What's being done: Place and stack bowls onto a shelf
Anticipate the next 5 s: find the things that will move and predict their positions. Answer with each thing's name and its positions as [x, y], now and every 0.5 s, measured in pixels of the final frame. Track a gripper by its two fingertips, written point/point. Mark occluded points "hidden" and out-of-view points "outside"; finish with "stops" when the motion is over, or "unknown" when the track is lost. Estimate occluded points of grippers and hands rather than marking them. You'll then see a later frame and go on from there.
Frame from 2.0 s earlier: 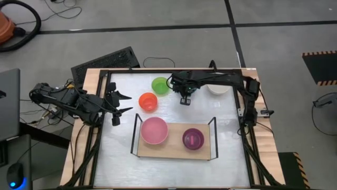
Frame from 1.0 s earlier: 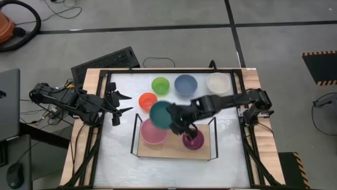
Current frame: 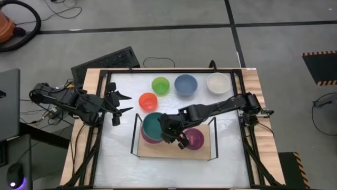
robot's right gripper: [165, 138]/[165, 138] [165, 138]/[164, 137] [163, 138]/[163, 138] [163, 139]/[163, 138] [164, 139]/[162, 137] [158, 129]/[156, 123] [159, 133]/[158, 130] [158, 130]/[157, 128] [148, 138]/[147, 136] [147, 140]/[147, 138] [147, 136]/[146, 134]

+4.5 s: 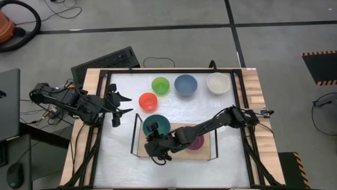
blue bowl: [186, 85] [186, 85] [186, 85] [186, 85] [186, 85] [186, 85] [183, 84] [175, 88] [165, 116] [161, 122] [158, 125]
robot's right gripper: [147, 140]/[147, 138] [147, 136]/[146, 134] [151, 127]/[151, 125] [180, 89]/[181, 85] [173, 93]/[174, 87] [178, 95]/[179, 89] [180, 96]/[180, 96] [176, 98]/[176, 97] [165, 133]/[165, 132] [164, 134]/[164, 134] [165, 138]/[162, 132]

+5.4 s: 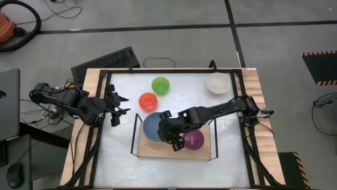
white bowl: [218, 83] [218, 83] [218, 83] [218, 83] [218, 83] [218, 83] [218, 83] [210, 88] [190, 103] [170, 117] [157, 125]
robot's right gripper: [164, 139]/[161, 131] [166, 121]/[166, 120] [168, 122]/[168, 121] [202, 84]/[203, 83] [216, 71]/[217, 69] [211, 87]/[216, 82] [207, 91]/[211, 86] [209, 85]/[209, 85] [182, 101]/[182, 101] [164, 132]/[164, 132] [164, 139]/[164, 138]

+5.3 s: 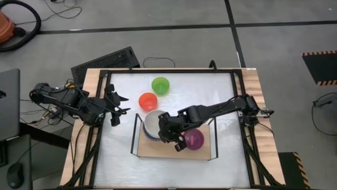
white bowl: [157, 124] [157, 127] [157, 127] [157, 127] [157, 127] [157, 127] [157, 127] [157, 127] [157, 127] [157, 128] [155, 133]
orange bowl: [148, 101] [148, 101] [148, 101] [148, 101] [148, 101] [148, 101] [148, 101] [146, 100] [141, 99] [137, 99] [140, 110]
robot's left gripper: [129, 100]/[131, 108] [129, 100]/[131, 108] [129, 100]/[131, 108] [129, 100]/[131, 108] [130, 95]/[133, 102] [131, 82]/[135, 87] [139, 88]/[141, 93] [141, 93]/[143, 98] [139, 93]/[139, 93] [136, 92]/[136, 92] [142, 102]/[142, 102]
robot's right gripper: [164, 137]/[164, 136] [163, 139]/[161, 133] [160, 132]/[159, 130] [159, 134]/[159, 134] [166, 110]/[166, 104] [169, 104]/[169, 97] [173, 104]/[174, 98] [176, 105]/[177, 99] [177, 107]/[177, 101] [167, 109]/[166, 103] [156, 126]/[153, 120]

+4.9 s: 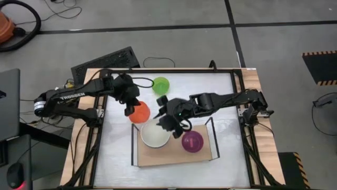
orange bowl: [139, 112] [142, 110] [147, 115] [150, 118] [150, 121] [150, 123] [148, 122] [149, 126] [149, 124] [150, 123] [158, 119]
robot's left gripper: [141, 104]/[141, 104] [142, 100]/[142, 100] [151, 102]/[151, 102] [154, 109]/[154, 109] [155, 113]/[155, 113] [156, 114]/[156, 114] [155, 113]/[155, 113] [154, 117]/[154, 117] [155, 117]/[155, 117] [156, 116]/[153, 120] [156, 103]/[152, 113]
robot's right gripper: [156, 124]/[154, 118] [154, 127]/[151, 121] [157, 128]/[153, 123] [162, 128]/[159, 122] [162, 128]/[161, 126] [162, 131]/[158, 127] [160, 131]/[156, 127] [162, 130]/[160, 129] [160, 128]/[160, 128] stops

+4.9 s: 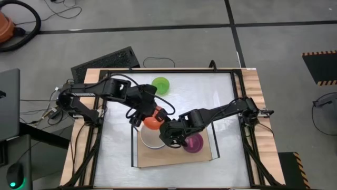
orange bowl: [154, 118] [172, 126] [189, 134] [192, 136] [191, 138] stops
robot's left gripper: [157, 106]/[152, 115] [148, 89]/[146, 101] [138, 92]/[136, 104] [138, 94]/[135, 105] [138, 94]/[136, 105] [138, 94]/[136, 106] [146, 85]/[144, 95] [150, 79]/[151, 87] [154, 74]/[159, 78] [154, 79]/[159, 82] [157, 83]/[157, 83]
robot's right gripper: [161, 126]/[161, 126] [173, 123]/[173, 122] [193, 145]/[193, 145] [193, 148]/[193, 148] [191, 151]/[191, 151] [190, 151]/[190, 148] [190, 148]/[191, 145] [190, 145]/[190, 142] [190, 142]/[190, 139] [190, 143]/[191, 139] [191, 145]/[192, 142]

